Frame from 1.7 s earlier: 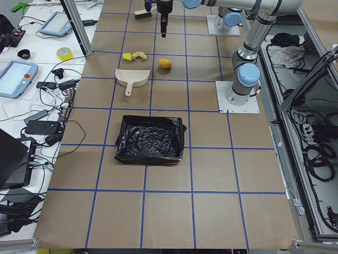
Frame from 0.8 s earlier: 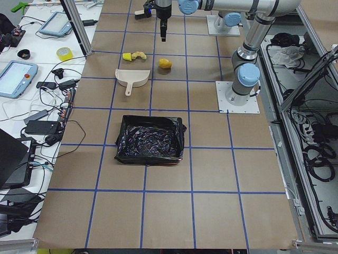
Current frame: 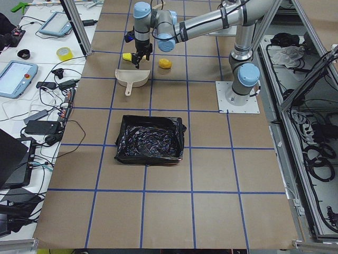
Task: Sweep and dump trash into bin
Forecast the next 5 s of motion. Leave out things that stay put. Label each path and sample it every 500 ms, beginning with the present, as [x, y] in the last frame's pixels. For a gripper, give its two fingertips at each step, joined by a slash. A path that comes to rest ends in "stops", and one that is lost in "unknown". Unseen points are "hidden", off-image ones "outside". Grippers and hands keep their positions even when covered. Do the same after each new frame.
hand brush with black bristles: [147, 12] [147, 12] [147, 12] [147, 12] [147, 12] [147, 12] [146, 11] [145, 11] [144, 11] [142, 15] [141, 26]
robot's left gripper: [138, 68]/[147, 61] [124, 77]/[138, 74] [119, 83]/[133, 82] [119, 86]/[133, 84] [120, 86]/[133, 85] [123, 89]/[135, 89] [127, 90]/[133, 90] stops
robot's right gripper: outside outside outside [158, 6]/[153, 2] [160, 9]/[155, 4] [161, 10]/[157, 6] [162, 11]/[158, 7] [161, 10]/[160, 9] [158, 8]/[157, 7] [154, 17]/[154, 16] [154, 29]/[154, 27]

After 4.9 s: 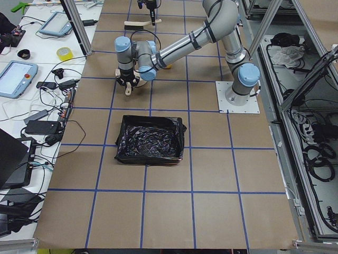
hand brush with black bristles: [140, 24] [142, 34] [144, 44] [143, 51] hidden hidden hidden hidden hidden hidden hidden
robot's right gripper: [154, 27]/[154, 25] [156, 37]/[157, 35] [155, 45]/[155, 43] [152, 52]/[153, 50] [153, 62]/[153, 60] [153, 73]/[154, 71] [155, 70]/[155, 68] [154, 58]/[155, 55] [160, 54]/[161, 51] [163, 58]/[165, 56] [164, 60]/[165, 58]

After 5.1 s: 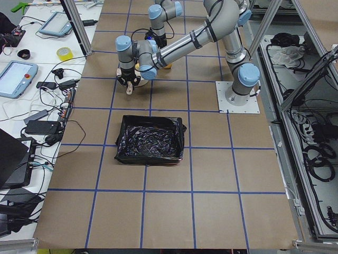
beige dustpan: [133, 79] [133, 79] [133, 78] [133, 78] [134, 78] [136, 78] [151, 76] [160, 76] [166, 77] stops
hand brush with black bristles: hidden hidden hidden hidden hidden hidden hidden hidden [171, 50] [168, 54] [164, 57]
yellow sponge piece: hidden hidden hidden hidden hidden hidden [152, 78] [157, 79] [165, 79] stops
curved pale bread piece: [137, 66] [137, 68] [138, 69] [138, 70] [139, 72] [140, 73] [155, 73] [163, 74] [169, 75] stops
robot's left gripper: [129, 89]/[134, 89] [129, 89]/[134, 89] [129, 88]/[134, 89] [129, 89]/[134, 89] [129, 89]/[134, 89] [130, 88]/[135, 89] [146, 85]/[151, 85] [164, 85]/[169, 85] stops
robot's right gripper: [164, 61]/[165, 58] [166, 64]/[168, 61] [167, 67]/[169, 65] [162, 70]/[164, 68] [160, 69]/[162, 68] [164, 61]/[166, 59] [173, 49]/[175, 47] [185, 50]/[186, 47] [187, 54]/[188, 52] [184, 59]/[185, 57] [181, 61]/[181, 58]

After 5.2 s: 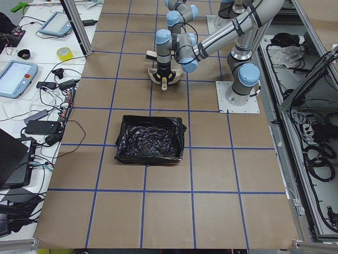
beige dustpan: [165, 77] [165, 77] [164, 76] [164, 76] [164, 75] [162, 73] [161, 71] [154, 69] [145, 71] [157, 105] [163, 125]
hand brush with black bristles: [162, 58] [161, 63] [161, 62] [162, 59] [162, 57] [158, 47] [152, 34] [145, 21] [137, 9] stops
yellow sponge piece: [164, 79] [164, 79] [163, 79] [163, 78] [163, 78] hidden hidden hidden [142, 76] [154, 108] [160, 130]
orange-yellow potato-like lump: hidden hidden hidden hidden hidden hidden [154, 62] [147, 62] [136, 66] [147, 99] [150, 121]
robot's left gripper: [162, 86]/[167, 86] [162, 86]/[167, 86] [162, 86]/[166, 86] [161, 86]/[166, 86] [161, 85]/[166, 85] [161, 85]/[166, 85] [160, 84]/[165, 84] [155, 82]/[160, 82] [148, 88]/[154, 87] [163, 122]/[169, 120] [180, 151]/[187, 149]
robot's right gripper: [178, 62]/[179, 59] [178, 69]/[179, 67] [178, 74]/[178, 71] [177, 70]/[178, 67] [179, 66]/[180, 64] [180, 59]/[181, 56] [171, 40]/[172, 37] [159, 26]/[159, 23] [152, 13]/[152, 10] [151, 13]/[151, 11] [153, 13]/[154, 11]

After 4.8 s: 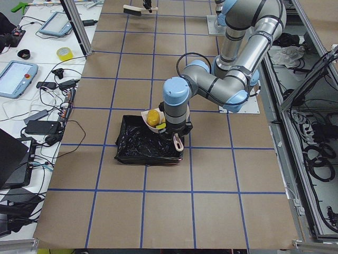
beige dustpan: [164, 124] [162, 126] [159, 129] [153, 126] [127, 97] [118, 82] [126, 78] [129, 78] [130, 79] stops
yellow sponge piece: [162, 126] [159, 136] [156, 145] [154, 153] stops
orange-yellow potato-like lump: [153, 117] [147, 126] [140, 135] [135, 142] stops
robot's left gripper: [173, 141]/[179, 139] [182, 158]/[189, 156] [167, 148]/[175, 145] [151, 129]/[159, 127] [120, 105]/[127, 106] [116, 88]/[122, 89] [124, 91]/[129, 92] [126, 92]/[131, 92] [124, 91]/[133, 91] [127, 70]/[141, 68] [149, 58]/[162, 51]

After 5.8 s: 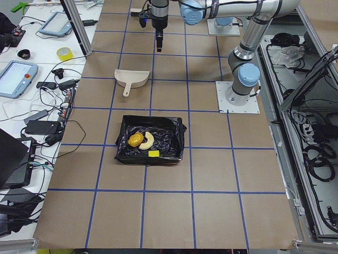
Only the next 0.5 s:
robot's left gripper: [159, 51]/[159, 40] [161, 42]/[160, 32]
robot's right gripper: [156, 9]/[157, 2] [151, 2]/outside

